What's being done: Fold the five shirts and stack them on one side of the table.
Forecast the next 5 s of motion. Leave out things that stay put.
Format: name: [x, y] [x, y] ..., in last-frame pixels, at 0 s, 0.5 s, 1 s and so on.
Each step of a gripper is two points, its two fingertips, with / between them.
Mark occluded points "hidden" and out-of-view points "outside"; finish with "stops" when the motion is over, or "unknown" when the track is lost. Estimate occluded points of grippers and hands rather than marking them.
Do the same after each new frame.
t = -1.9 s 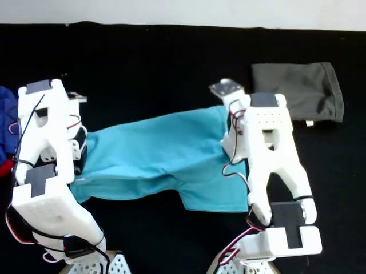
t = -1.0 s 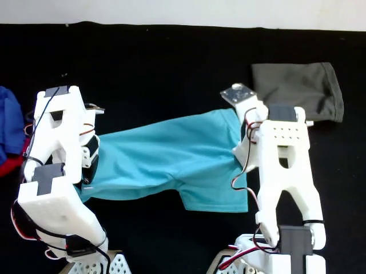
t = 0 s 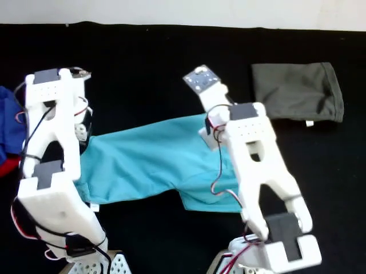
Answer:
teal shirt: [168, 161] [166, 160] [164, 155] stops
left gripper: [63, 157]/[81, 154] [65, 150]/[78, 147] [50, 140]/[65, 138] [60, 142]/[74, 140] [70, 143]/[83, 142] [74, 144]/[84, 142] [78, 144]/[85, 143] [82, 145]/[86, 144] [67, 145]/[71, 144] [55, 146]/[60, 144] [59, 149]/[67, 147]
right gripper: [222, 148]/[240, 136] [213, 146]/[226, 138] [213, 132]/[226, 124] [207, 134]/[220, 125] [202, 135]/[215, 126] [202, 135]/[215, 126] [202, 135]/[215, 126] [202, 135]/[215, 126] [202, 135]/[215, 126] [202, 135]/[216, 126] [205, 135]/[218, 126]

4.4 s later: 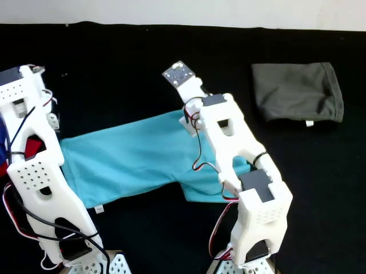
teal shirt: [161, 155] [161, 155] [161, 155] [161, 152] [163, 141] stops
left gripper: [54, 145]/[59, 143] [59, 148]/[65, 146] [63, 152]/[72, 149] [66, 151]/[78, 148] [67, 141]/[79, 137] [68, 159]/[77, 156] [70, 177]/[76, 175] [70, 184]/[75, 183] stops
right gripper: [202, 135]/[215, 126] [204, 135]/[217, 126] [207, 135]/[220, 127] [209, 132]/[222, 123] [211, 116]/[224, 107] [220, 111]/[236, 102] [230, 106]/[248, 98] [227, 145]/[246, 134] [217, 181]/[234, 168] [217, 179]/[233, 167] [222, 168]/[238, 157]

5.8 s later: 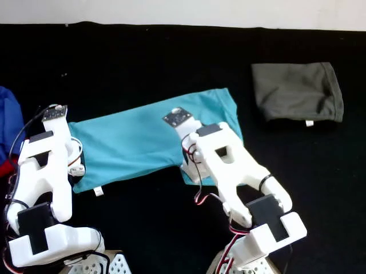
right gripper: [205, 179]/[219, 167] [208, 173]/[223, 160] [211, 166]/[227, 153] [218, 164]/[234, 151] [231, 171]/[245, 159] [235, 168]/[249, 156] [240, 163]/[255, 152] [238, 166]/[252, 155] [238, 166]/[252, 155] [237, 166]/[246, 160] [239, 161]/[244, 158]

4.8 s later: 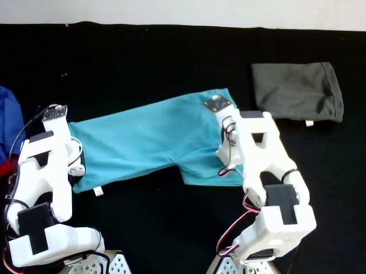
right gripper: [236, 166]/[242, 163] [243, 154]/[248, 151] [249, 141]/[253, 139] [248, 153]/[252, 151] [248, 164]/[252, 163] [232, 173]/[244, 164] [215, 177]/[228, 165] [212, 176]/[224, 163] [215, 175]/[228, 162] [218, 174]/[231, 161] [227, 165]/[238, 155]

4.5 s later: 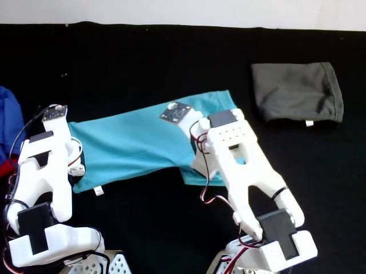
right gripper: [218, 174]/[231, 161] [227, 165]/[238, 155] [228, 146]/[239, 138] [235, 136]/[247, 128] [238, 142]/[251, 134] [235, 152]/[247, 143] [232, 161]/[243, 153] [241, 162]/[252, 154] [246, 162]/[257, 155] [237, 163]/[248, 156] [232, 167]/[242, 161]

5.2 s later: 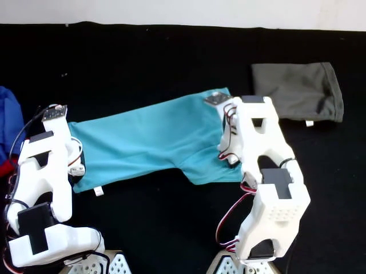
right gripper: [232, 167]/[242, 162] [242, 161]/[252, 154] [245, 163]/[256, 156] [244, 168]/[256, 162] [247, 173]/[259, 167] [245, 175]/[257, 167] [233, 180]/[244, 167] [224, 182]/[236, 171] [226, 182]/[232, 178] [226, 156]/[231, 153] [226, 130]/[230, 128]

